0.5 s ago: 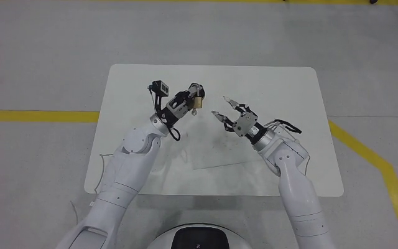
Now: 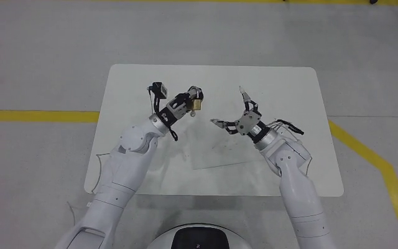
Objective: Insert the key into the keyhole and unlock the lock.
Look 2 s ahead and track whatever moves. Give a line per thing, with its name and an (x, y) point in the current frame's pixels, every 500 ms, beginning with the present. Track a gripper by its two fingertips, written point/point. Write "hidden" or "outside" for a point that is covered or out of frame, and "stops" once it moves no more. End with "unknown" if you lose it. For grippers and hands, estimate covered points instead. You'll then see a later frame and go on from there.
brass padlock: (197, 101) (206, 134) (215, 139) stops
small silver key: (193, 113) (202, 144) (210, 148) stops
robot's left gripper: (201, 88)/(201, 88) (211, 126)/(212, 125) (210, 135)/(222, 134) (187, 121)/(207, 117) (149, 109)/(167, 105)
robot's right gripper: (242, 86)/(212, 120) (339, 79)/(295, 83) (325, 87)/(296, 85) stops

